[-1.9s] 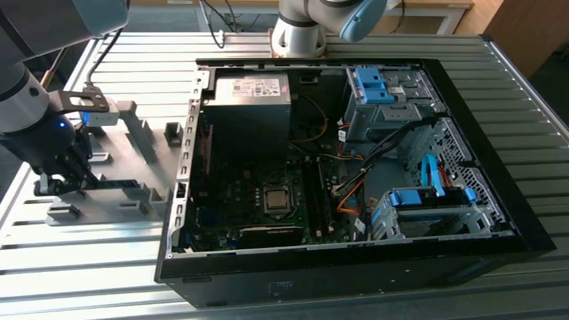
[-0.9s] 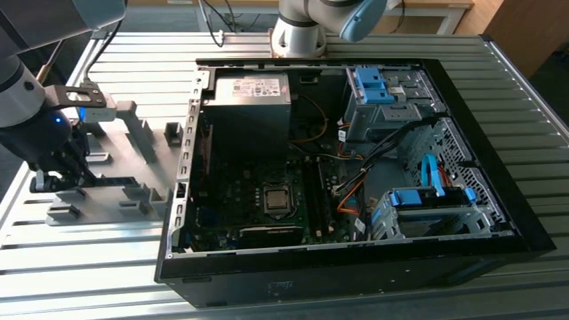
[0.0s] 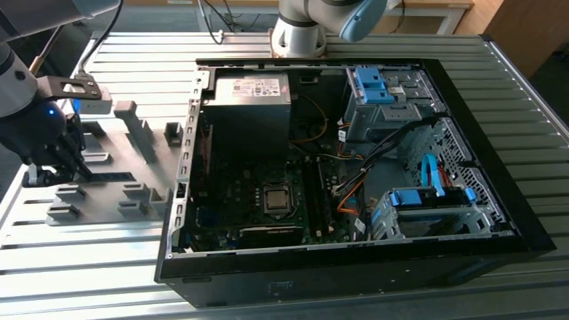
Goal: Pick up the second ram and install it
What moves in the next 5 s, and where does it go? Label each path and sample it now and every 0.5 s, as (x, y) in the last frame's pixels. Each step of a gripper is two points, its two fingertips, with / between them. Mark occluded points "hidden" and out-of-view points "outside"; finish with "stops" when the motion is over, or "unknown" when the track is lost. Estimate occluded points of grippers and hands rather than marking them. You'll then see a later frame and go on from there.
blue RAM stick: (92, 178) (90, 176) (88, 174) (86, 172) (83, 169) (80, 166) (77, 162) (73, 158) (70, 153) (66, 149) (62, 144)
gripper: (86, 178)/(85, 180) (84, 176)/(84, 178) (83, 175)/(82, 177) (81, 173)/(80, 175) (78, 170)/(78, 172) (75, 167)/(75, 169) (72, 163)/(71, 165) (68, 159)/(67, 161) (63, 154)/(63, 157) (59, 150)/(58, 152) (55, 146)/(54, 148)

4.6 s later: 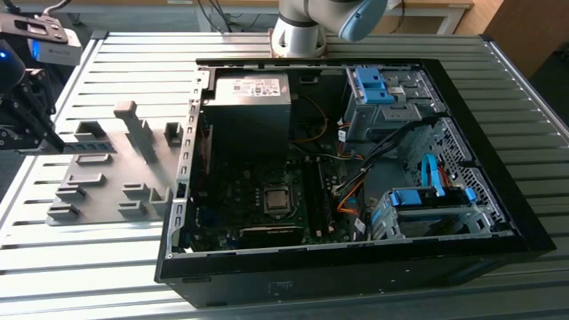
blue RAM stick: (66, 148) (61, 143) (57, 139) (52, 134) (47, 129) (40, 123) (37, 120) (35, 117) (36, 117) (39, 117) (43, 117)
gripper: (58, 149)/(57, 151) (54, 145)/(53, 147) (50, 140)/(49, 143) (45, 135)/(44, 137) (40, 130)/(39, 132) (34, 124)/(33, 126) (30, 119)/(29, 121) (30, 119)/(28, 121) (30, 119)/(29, 121) (35, 119)/(34, 121) (39, 119)/(37, 121)

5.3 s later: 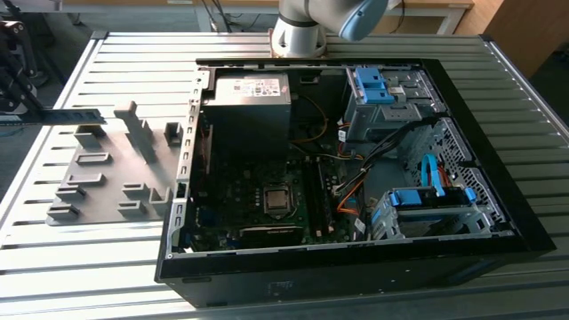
blue RAM stick: (45, 117) (50, 117) (54, 117) (59, 116) (63, 116) (68, 116) (72, 116) (76, 116) (80, 116) (86, 116) (91, 115)
gripper: (41, 119)/(40, 121) (45, 119)/(44, 121) (50, 118)/(49, 121) (55, 118)/(53, 121) (58, 118)/(57, 121) (62, 118)/(61, 120) (66, 118)/(65, 120) (70, 118)/(69, 120) (74, 118)/(73, 120) (79, 118)/(78, 120) (86, 118)/(85, 120)

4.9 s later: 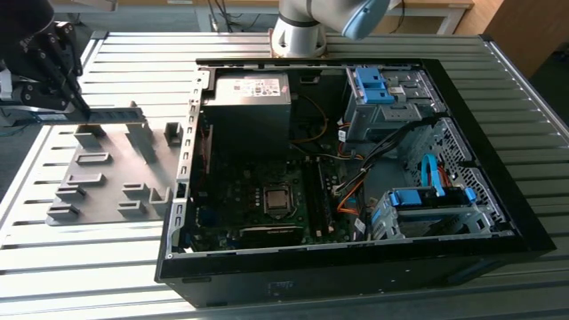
blue RAM stick: (90, 116) (97, 115) (103, 115) (109, 114) (114, 114) (119, 114) (125, 114) (134, 113) (143, 113) (152, 113) (162, 112)
gripper: (84, 118)/(83, 120) (93, 118)/(92, 120) (96, 117)/(95, 119) (96, 116)/(95, 118) (103, 116)/(102, 118) (111, 116)/(110, 118) (120, 116)/(119, 118) (129, 115)/(128, 118) (138, 115)/(137, 117) (147, 115)/(146, 117) (156, 115)/(155, 117)

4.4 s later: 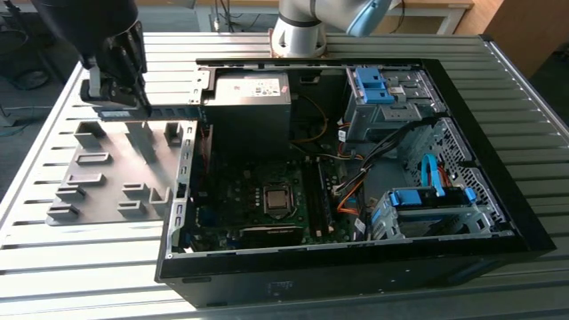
blue RAM stick: (150, 113) (160, 113) (169, 112) (179, 112) (188, 112) (197, 111) (206, 111) (215, 111) (223, 111) (232, 110) (241, 110)
gripper: (145, 115)/(144, 117) (154, 115)/(153, 117) (165, 114)/(164, 117) (174, 114)/(173, 116) (182, 114)/(182, 116) (191, 114)/(191, 116) (200, 114)/(200, 116) (209, 113)/(208, 116) (217, 113)/(217, 115) (225, 113)/(225, 115) (234, 113)/(234, 115)

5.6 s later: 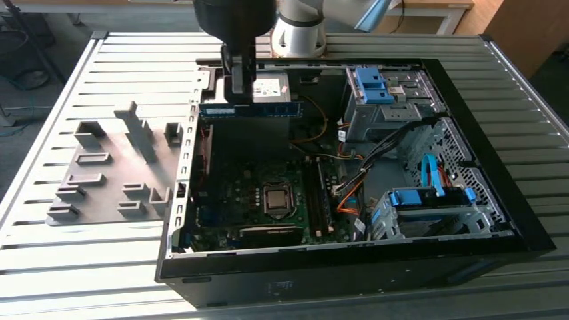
blue RAM stick: (251, 110) (260, 110) (268, 110) (277, 110) (285, 109) (293, 109) stops
gripper: (244, 113)/(244, 115) (252, 112)/(252, 114) (261, 112)/(261, 114) (269, 112)/(269, 114) (278, 112)/(278, 114) (286, 112)/(286, 114) stops

